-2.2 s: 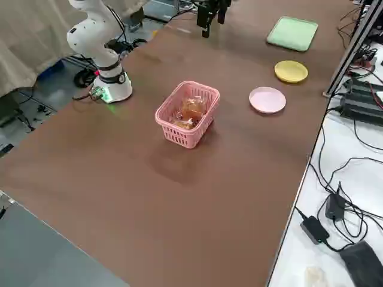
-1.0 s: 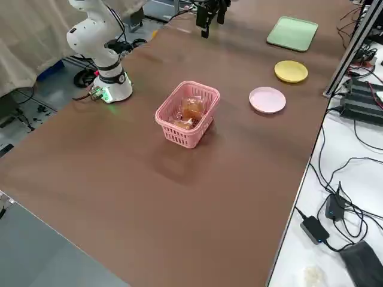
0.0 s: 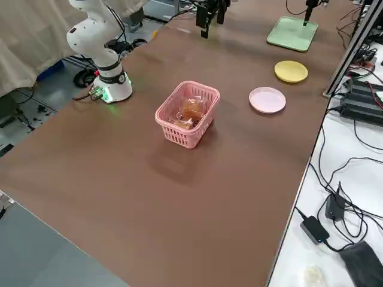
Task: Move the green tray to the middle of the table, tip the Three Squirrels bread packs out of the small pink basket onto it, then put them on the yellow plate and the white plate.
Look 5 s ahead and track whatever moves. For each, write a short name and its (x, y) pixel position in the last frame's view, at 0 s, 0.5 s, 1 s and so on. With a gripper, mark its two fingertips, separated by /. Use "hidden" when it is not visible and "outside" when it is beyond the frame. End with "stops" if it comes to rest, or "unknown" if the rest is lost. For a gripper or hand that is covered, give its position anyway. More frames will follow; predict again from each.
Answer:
green tray: (293, 33) (293, 33) (293, 34) (293, 34) (280, 38) (259, 44) (238, 50) (224, 67) (221, 70) stops
left gripper: (205, 38)/(220, 23) (205, 38)/(220, 23) (205, 38)/(220, 23) (205, 38)/(220, 23) (204, 38)/(220, 24) (203, 38)/(219, 24) (202, 38)/(218, 25) (199, 43)/(214, 30) (199, 56)/(210, 46) (199, 72)/(206, 64) (200, 87)/(202, 82)
right gripper: (304, 26)/(306, 23) (303, 24)/(304, 22) (301, 23)/(302, 22) (299, 23)/(301, 22) (288, 26)/(289, 24) (270, 31)/(271, 29) (251, 36)/(253, 34) (237, 50)/(239, 49) outside outside outside

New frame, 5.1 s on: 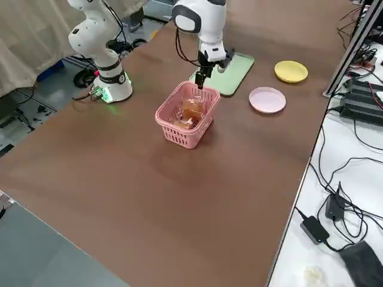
pink basket: (188, 114) (188, 114) (188, 114) (188, 114) (188, 114) (191, 111) (194, 108) (205, 87) (218, 64) (228, 53) (238, 42)
wrapped bread pack: (183, 124) (183, 124) (183, 124) (183, 124) (183, 124) (187, 123) (190, 122) (201, 103) (213, 82) (223, 71) (233, 60)
wrapped bread pack: (191, 114) (191, 114) (191, 114) (191, 114) (191, 114) (194, 109) (196, 105) (206, 85) (217, 64) (226, 55) (235, 47)
wrapped bread pack: (193, 106) (193, 106) (193, 106) (193, 106) (193, 106) (196, 102) (199, 99) (209, 79) (220, 58) (230, 48) (240, 37)
wrapped bread pack: (192, 120) (192, 120) (192, 120) (192, 120) (192, 120) (195, 117) (198, 114) (208, 94) (219, 73) (229, 62) (239, 51)
left gripper: (200, 90)/(202, 86) (199, 92)/(201, 89) (198, 95)/(200, 92) (198, 96)/(200, 92) (199, 96)/(200, 93) (201, 91)/(203, 88) (204, 87)/(205, 84) (213, 65)/(214, 62) (223, 42)/(224, 39) (230, 33)/(231, 30) (238, 23)/(239, 20)

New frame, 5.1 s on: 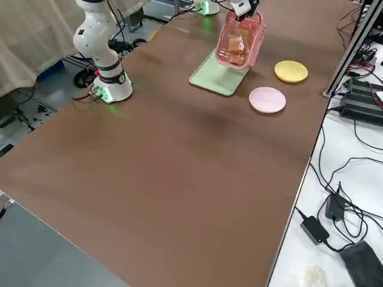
pink basket: (241, 39) (239, 36) (237, 32) (237, 33) (238, 35) (236, 37) (235, 37) (236, 36) stops
wrapped bread pack: (235, 57) (233, 53) (231, 49) (232, 50) (233, 53) (232, 54) (229, 57) (226, 61) (222, 65) stops
wrapped bread pack: (236, 45) (234, 43) (231, 42) (232, 44) (233, 46) (231, 48) (230, 49) (230, 50) (229, 51) stops
wrapped bread pack: (242, 35) (240, 31) (239, 28) (239, 30) (239, 33) (238, 35) (237, 38) (237, 41) (237, 44) stops
wrapped bread pack: (241, 49) (240, 45) (238, 41) (238, 43) (239, 45) (238, 47) (237, 48) (238, 49) stops

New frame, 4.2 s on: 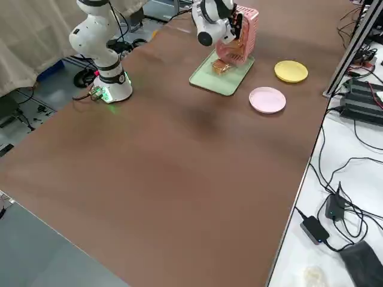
pink basket: (236, 35) (237, 34) (237, 34) (238, 35) (240, 36) (238, 38) (235, 39) (233, 40) stops
wrapped bread pack: (221, 67) (221, 67) (220, 67) (218, 69) (218, 70) (218, 72) (217, 74) (217, 76) (216, 77) stops
wrapped bread pack: (229, 51) (228, 52) (227, 54) (224, 59) (221, 61) hidden hidden hidden hidden hidden hidden
wrapped bread pack: (237, 45) (237, 44) (238, 44) (239, 44) (242, 46) (240, 51) (236, 56) (233, 60) (231, 62) stops
left gripper: (238, 22)/(239, 19) (236, 20)/(237, 18) (234, 19)/(235, 16) (232, 17)/(233, 15) (233, 20)/(234, 18) (230, 24)/(231, 22) (226, 28)/(227, 26) (223, 32)/(224, 29) (220, 35)/(221, 33) stops

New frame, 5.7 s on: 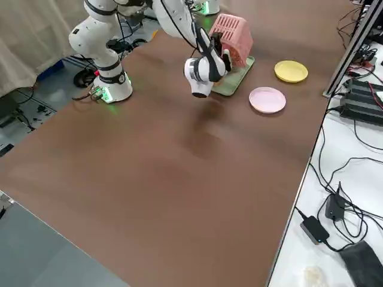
pink basket: (232, 40) (233, 39) (234, 35) (236, 30) (239, 26) (245, 23) (251, 20) (251, 28) (241, 55) (223, 82) (208, 100)
left gripper: (219, 35)/(220, 33) (221, 34)/(222, 31) (223, 29)/(224, 26) (225, 24)/(226, 21) (227, 20)/(229, 17) (234, 13)/(236, 11) (241, 7)/(242, 4) (244, 12)/(245, 9) (238, 34)/(240, 32) (220, 60)/(222, 57) (209, 78)/(211, 75)

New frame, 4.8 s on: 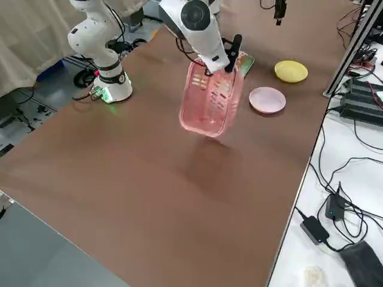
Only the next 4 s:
pink basket: (212, 97) (203, 103) (195, 108) (187, 114) (182, 120) (179, 127) (178, 133) stops
left gripper: (210, 76)/(212, 73) (207, 81)/(209, 78) (204, 87)/(205, 84) (200, 92)/(202, 89) (195, 100)/(197, 97) (193, 107)/(195, 103) (191, 113)/(194, 109) (198, 88)/(205, 80) (204, 62)/(217, 51)
right gripper: (278, 25)/(276, 19) (266, 35)/(262, 28) (254, 45)/(248, 37) (242, 54)/(234, 47) (236, 60)/(227, 50) (231, 63)/(224, 55) (227, 66)/(225, 60) (229, 64)/(226, 59) (230, 62)/(228, 57)

